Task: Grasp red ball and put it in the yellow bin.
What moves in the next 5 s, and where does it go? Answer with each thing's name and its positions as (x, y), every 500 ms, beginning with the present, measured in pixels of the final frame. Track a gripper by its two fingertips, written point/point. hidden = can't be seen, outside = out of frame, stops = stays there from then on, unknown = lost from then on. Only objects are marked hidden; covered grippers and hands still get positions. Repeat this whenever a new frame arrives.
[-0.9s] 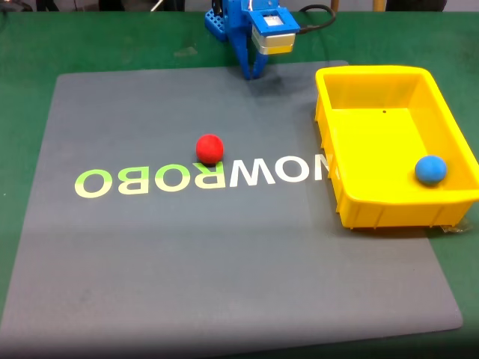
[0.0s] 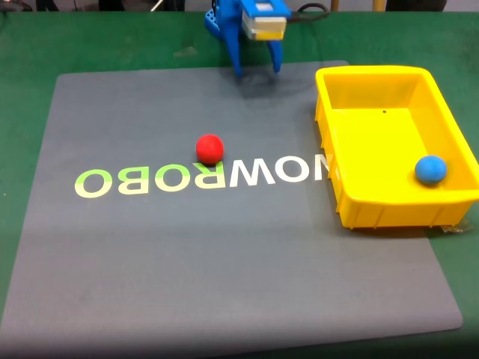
red ball: (210, 149) (210, 149) (210, 149) (206, 149) (201, 150) (200, 146) (252, 122) (352, 89) (391, 90) (402, 113) (414, 135)
blue gripper: (239, 76)/(277, 72) (211, 66)/(263, 68) (186, 108)/(241, 111) (187, 129)/(229, 132) (187, 150)/(218, 152) (187, 159)/(212, 161) (239, 137)/(266, 137) (341, 108)/(368, 102) (361, 95)/(383, 90) (315, 82)/(331, 79) (269, 70)/(279, 68)

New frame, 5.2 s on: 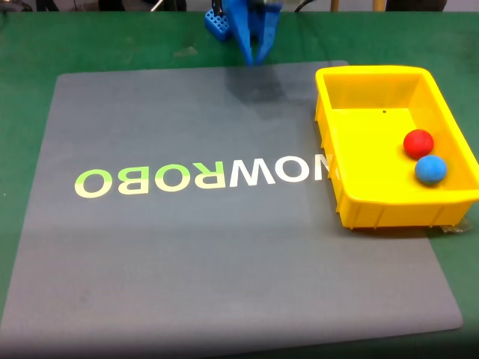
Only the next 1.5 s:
blue gripper: (251, 65)/(258, 64) (246, 70)/(253, 69) (241, 75)/(248, 74) (236, 79)/(242, 79)

